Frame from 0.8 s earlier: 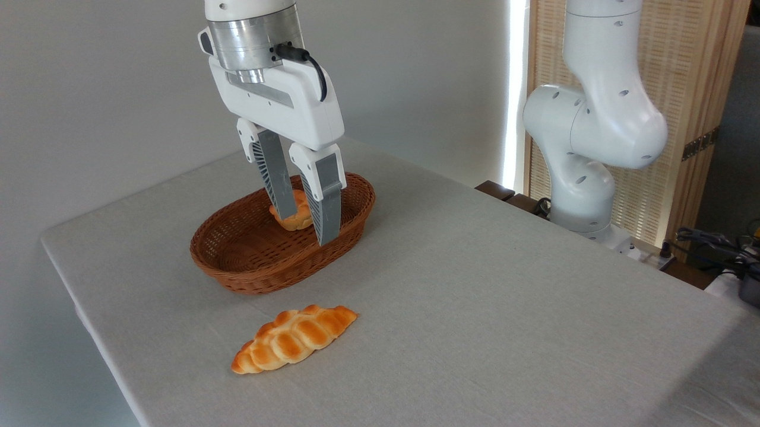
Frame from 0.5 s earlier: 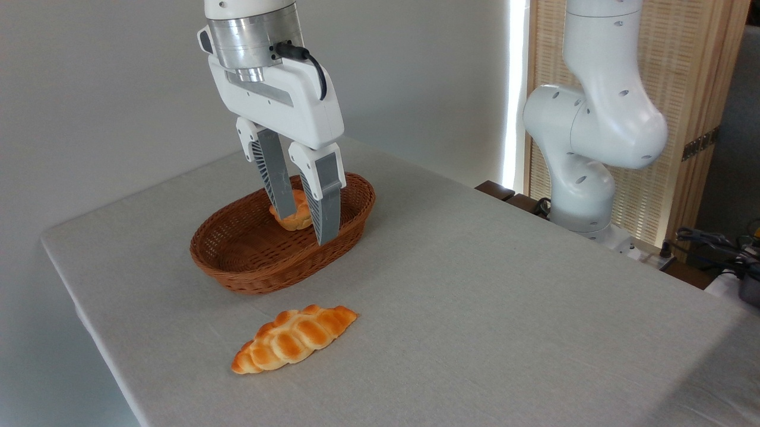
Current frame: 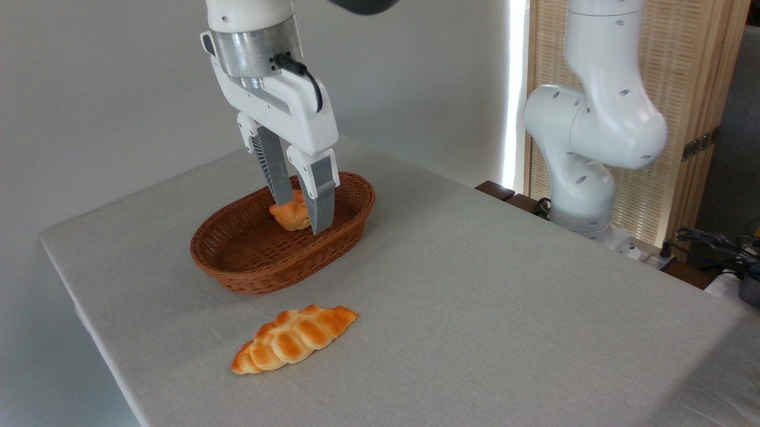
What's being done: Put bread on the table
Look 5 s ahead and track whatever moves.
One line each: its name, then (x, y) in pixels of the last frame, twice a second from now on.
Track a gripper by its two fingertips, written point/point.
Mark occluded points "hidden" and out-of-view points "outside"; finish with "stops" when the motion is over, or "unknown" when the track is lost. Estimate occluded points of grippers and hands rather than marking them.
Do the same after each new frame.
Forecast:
round bread roll: (294, 210) (294, 210) (294, 210) (294, 210) (293, 212) (291, 213) (307, 210) (330, 221) (358, 253) (385, 286) (385, 286)
robot gripper: (285, 204)/(319, 234) (287, 201)/(312, 228) (288, 199)/(305, 222) (288, 197)/(303, 217) (292, 203)/(305, 220) (296, 209)/(306, 223) (310, 204)/(319, 218) (331, 214)/(341, 228) (361, 250)/(372, 265) (391, 286)/(403, 301) (345, 255)/(367, 276)

